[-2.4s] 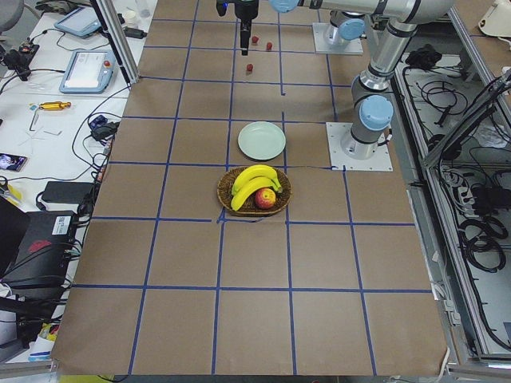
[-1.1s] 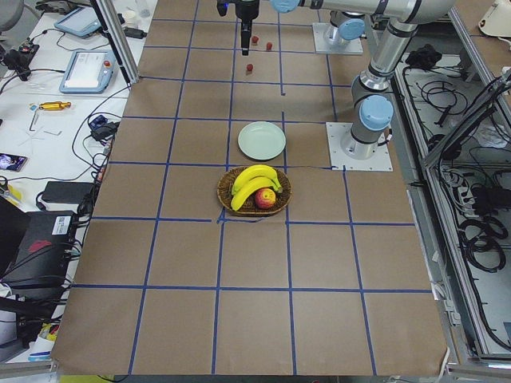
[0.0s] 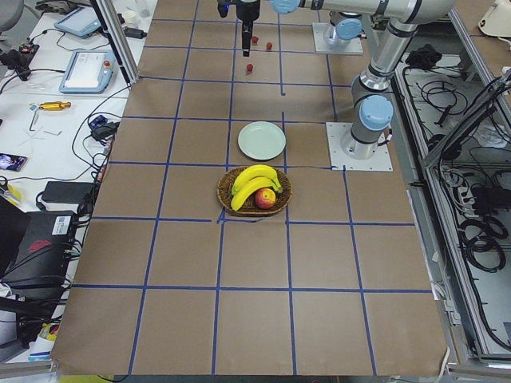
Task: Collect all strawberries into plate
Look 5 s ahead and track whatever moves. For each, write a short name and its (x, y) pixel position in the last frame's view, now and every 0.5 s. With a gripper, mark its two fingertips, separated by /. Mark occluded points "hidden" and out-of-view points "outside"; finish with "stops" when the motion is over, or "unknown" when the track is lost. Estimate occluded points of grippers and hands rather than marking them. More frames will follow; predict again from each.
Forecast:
red strawberry: (255, 39) (255, 39) (255, 39) (255, 39) hidden hidden hidden (255, 75) (255, 80) (256, 85) (257, 86)
robot's right gripper: outside (253, 22)/(255, 11) (256, 38)/(257, 28) (256, 42)/(257, 33) (257, 43)/(258, 39) (249, 41)/(250, 38) (245, 52)/(246, 49) (255, 74)/(255, 71) (256, 84)/(257, 81) (256, 88)/(258, 83) (255, 70)/(257, 60)

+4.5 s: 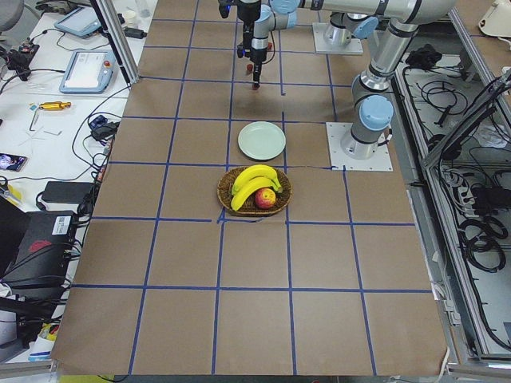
red strawberry: (269, 45) (269, 45) (269, 45) (269, 45) (269, 45) (269, 45) (262, 47) (255, 49) (251, 70) (250, 88) (254, 98)
robot's right gripper: (256, 88)/(257, 83) (255, 72)/(257, 61) (258, 53)/(258, 42) (269, 48)/(267, 38) (272, 50)/(271, 41) (272, 49)/(271, 43) (267, 48)/(267, 45) (255, 53)/(256, 50) (249, 72)/(250, 69) (253, 93)/(254, 90) (256, 101)/(258, 93)

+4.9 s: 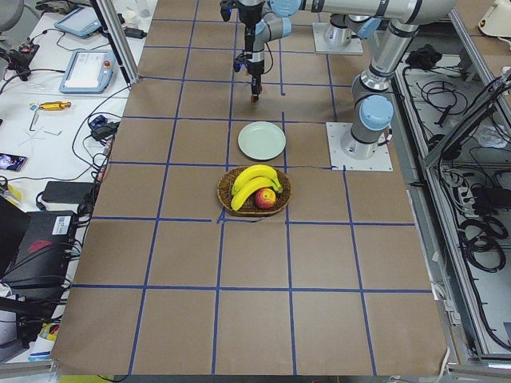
red strawberry: hidden hidden hidden hidden (249, 67) (247, 68) (245, 74) (242, 83) (240, 92) stops
robot's right gripper: (256, 100)/(258, 95) (252, 84)/(256, 73) (252, 70)/(256, 58) (250, 71)/(254, 60) (249, 73)/(252, 65) (247, 71)/(248, 67) (245, 79)/(246, 75) (245, 92)/(246, 89) (242, 89)/(246, 82) (243, 49)/(249, 40) (244, 11)/(249, 1)

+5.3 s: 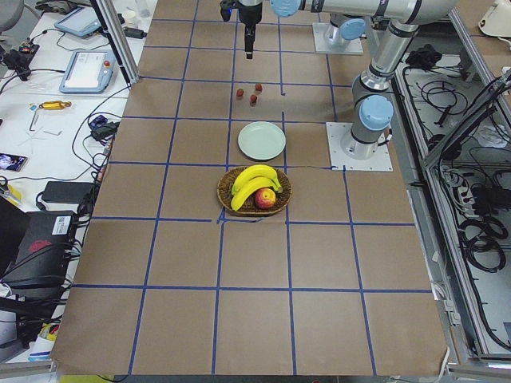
red strawberry: (253, 99) (253, 99) (253, 99) (253, 99) (253, 99) (253, 99) (253, 101) (252, 105) (259, 127) (262, 137) (262, 139)
robot's left gripper: (249, 60)/(251, 45) (248, 62)/(249, 47) (242, 71)/(242, 56) (237, 86)/(238, 72) (249, 101)/(250, 89) (254, 107)/(255, 96) (250, 102)/(250, 97) (254, 112)/(255, 108) (263, 136)/(265, 131) (257, 131)/(259, 118) (242, 107)/(241, 93)
robot's right gripper: (242, 2)/outside outside outside stops

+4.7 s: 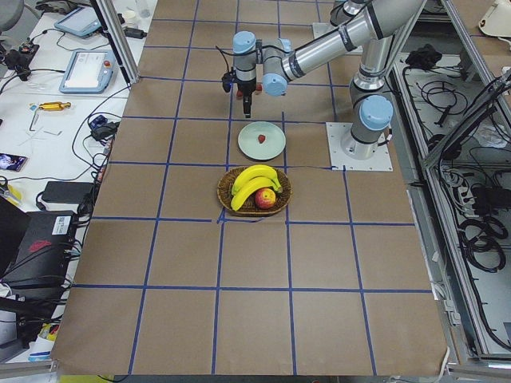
red strawberry: (240, 93) (240, 93) (240, 93) (240, 92) (247, 102) (258, 116) (263, 128) (267, 139) stops
robot's left gripper: (249, 118)/(249, 104) (238, 102)/(236, 88) (238, 100)/(235, 88) (240, 98)/(239, 93) (243, 104)/(243, 99) (260, 124)/(261, 119) (266, 134)/(267, 127) (259, 130)/(261, 117) (255, 104)/(254, 91) (258, 95)/(256, 83) (258, 93)/(257, 85)

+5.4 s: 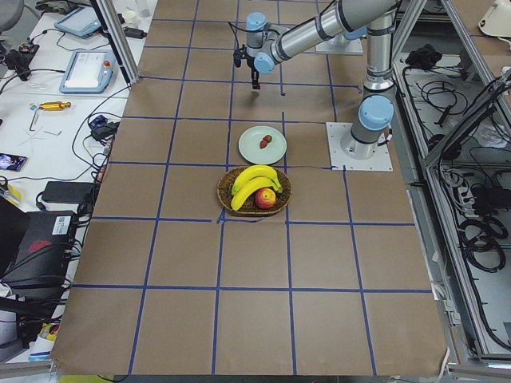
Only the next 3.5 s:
red strawberry: (257, 85) (259, 99) (262, 119) (266, 143) (268, 148) stops
robot's left gripper: (255, 89)/(255, 85) (256, 101)/(257, 97) (259, 126)/(261, 121) (263, 149)/(265, 143) (245, 131)/(247, 116) (239, 83)/(241, 67) (240, 64)/(242, 48) (240, 63)/(241, 48)
robot's right gripper: (252, 2)/outside (252, 1)/outside (252, 2)/outside (252, 2)/outside (252, 2)/outside (252, 2)/outside outside outside

